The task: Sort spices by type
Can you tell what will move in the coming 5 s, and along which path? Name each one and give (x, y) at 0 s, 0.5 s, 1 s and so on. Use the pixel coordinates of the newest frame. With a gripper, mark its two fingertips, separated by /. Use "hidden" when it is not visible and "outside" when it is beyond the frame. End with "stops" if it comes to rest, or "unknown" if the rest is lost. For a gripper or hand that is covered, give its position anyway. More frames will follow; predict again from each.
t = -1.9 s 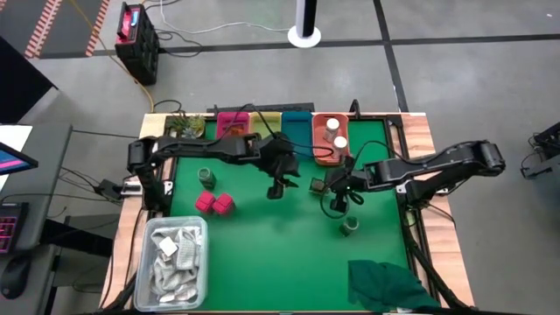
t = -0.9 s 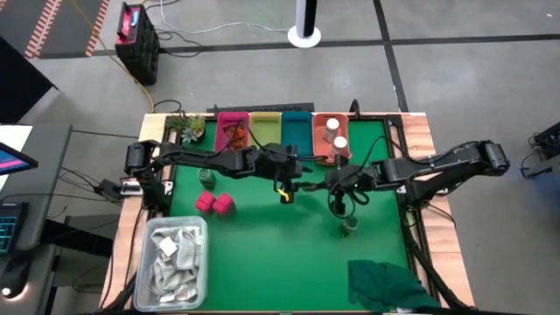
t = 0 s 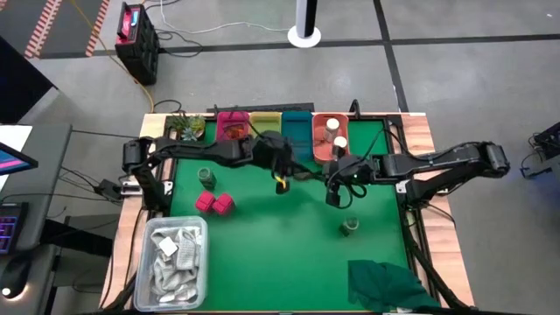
brown spice packet: (302, 174) (286, 141) (256, 108) (240, 107) (239, 107) (238, 111) (243, 113) (241, 119) (238, 124) (237, 131) (236, 134)
robot's left gripper: (307, 169)/(307, 169) (288, 137)/(288, 137) (257, 103)/(257, 103) (240, 102)/(240, 102) (237, 103)/(237, 103) (239, 108)/(239, 108) (243, 108)/(243, 108) (241, 110)/(241, 110) (238, 114)/(238, 114) (237, 112)/(238, 113) (235, 109)/(238, 115)
robot's right gripper: (313, 179)/(313, 176) (317, 173)/(322, 159) (317, 182)/(321, 166) (316, 185)/(321, 169) (314, 185)/(319, 169) (313, 187)/(318, 171) (313, 194)/(316, 178) stops

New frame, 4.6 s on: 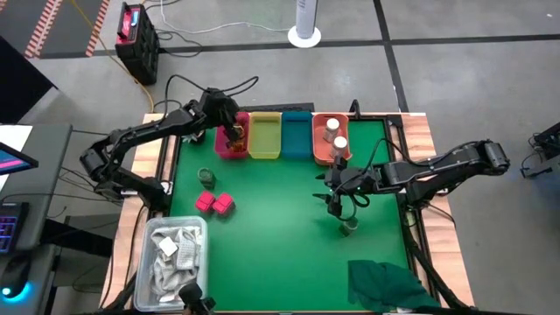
green-lidded spice jar: (207, 178) (207, 178) (207, 178) (207, 178) (207, 178) (207, 178) (207, 178) hidden hidden hidden (263, 140)
robot's left gripper: (237, 112)/(238, 114) (234, 105)/(237, 110) (235, 129)/(237, 135) (213, 160)/(217, 168) (207, 165)/(215, 180) (205, 170)/(210, 185) (215, 172)/(218, 181) (248, 160)/(250, 170) (263, 131)/(266, 141) (260, 133)/(264, 143) (270, 122)/(272, 137)
robot's right gripper: (313, 195)/(317, 179) (313, 195)/(316, 179) (313, 185)/(317, 170) (314, 182)/(318, 166) (313, 184)/(318, 168) (312, 185)/(316, 169) (312, 184)/(316, 169) (312, 184)/(317, 169) (312, 184)/(316, 168) (312, 185)/(316, 169) (318, 186)/(322, 170)

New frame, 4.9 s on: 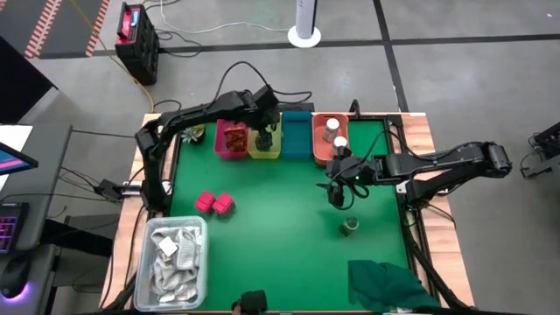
green-lidded spice jar: (349, 227) (349, 227) (349, 227) (348, 226) (342, 225) (338, 222) (337, 221) (339, 222) (324, 216) (308, 198) (301, 201)
robot's left gripper: (267, 122)/(270, 137) (295, 149)/(293, 167) (304, 183)/(300, 201) (306, 193)/(303, 211) (299, 200)/(298, 219) (303, 201)/(302, 219) (303, 203)/(302, 221) (304, 203)/(304, 221) (304, 208)/(301, 227) (295, 196)/(296, 213) (292, 192)/(293, 208)
robot's right gripper: (317, 185)/(320, 169) (339, 198)/(341, 182) (354, 223)/(355, 207) (367, 230)/(371, 215) (346, 231)/(351, 216) (324, 220)/(329, 206) (327, 220)/(332, 206) (334, 225)/(339, 212) (321, 218)/(324, 207) (306, 199)/(308, 188) (298, 205)/(298, 192)

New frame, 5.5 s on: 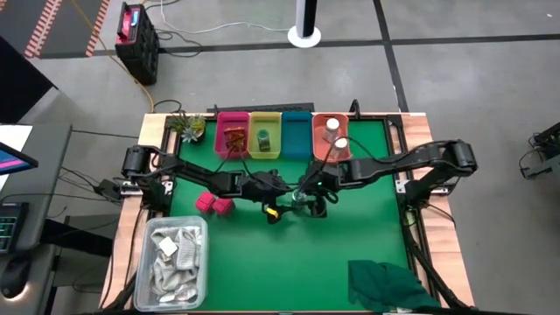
green-lidded spice jar: (298, 199) (297, 199) (298, 199) (298, 199) (294, 190) (276, 134) (267, 117) (264, 116) (266, 120) stops
robot's left gripper: (295, 192)/(296, 208) (301, 184)/(302, 201) (302, 184)/(302, 201) (307, 184)/(308, 201) (306, 185)/(306, 195) (285, 121)/(289, 131) (266, 98)/(272, 105) (268, 108)/(274, 115) (269, 108)/(275, 114) (268, 112)/(277, 120) (268, 103)/(277, 114)
robot's right gripper: (300, 204)/(300, 187) (312, 207)/(316, 191) (313, 201)/(321, 187) (318, 197)/(327, 185) (318, 198)/(327, 185) (318, 199)/(326, 186) (315, 200)/(323, 187) stops

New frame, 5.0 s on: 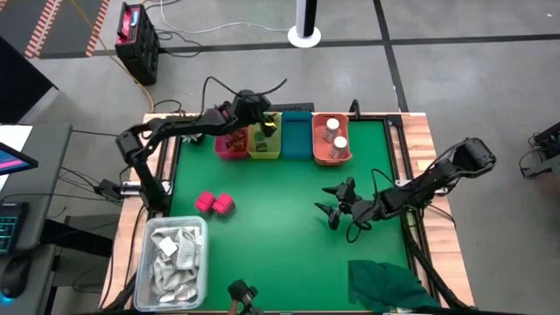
pink spice box: (223, 204) (223, 204) (223, 204) (223, 204) (224, 206) (224, 207) (224, 207) (224, 207) (238, 199) (253, 168) (263, 153)
robot's left gripper: (268, 103)/(277, 114) (258, 160)/(263, 173) (230, 180)/(239, 191) (223, 194)/(232, 204) (225, 199)/(233, 210) (226, 199)/(233, 212) (225, 195)/(233, 211) (224, 199)/(231, 213) (236, 198)/(240, 208) (258, 162)/(262, 172) (264, 147)/(269, 157)

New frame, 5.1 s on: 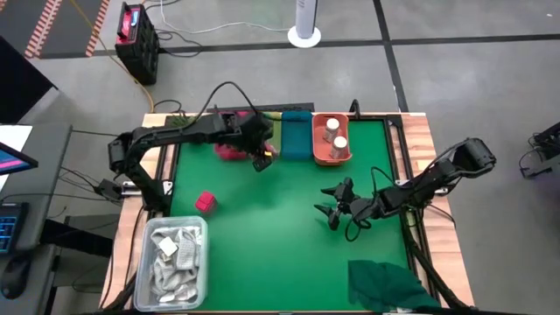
pink spice box: (264, 151) (274, 144) (284, 136) (291, 134) (293, 140) (293, 141) hidden (293, 142) stops
robot's left gripper: (264, 145)/(268, 155) (276, 128)/(281, 138) (296, 112)/(300, 121) (292, 134)/(293, 144) (295, 134)/(296, 148) (302, 137)/(301, 152) (287, 162)/(287, 178) (233, 184)/(242, 197) (206, 186)/(218, 196) (199, 193)/(212, 202) (200, 194)/(211, 204)

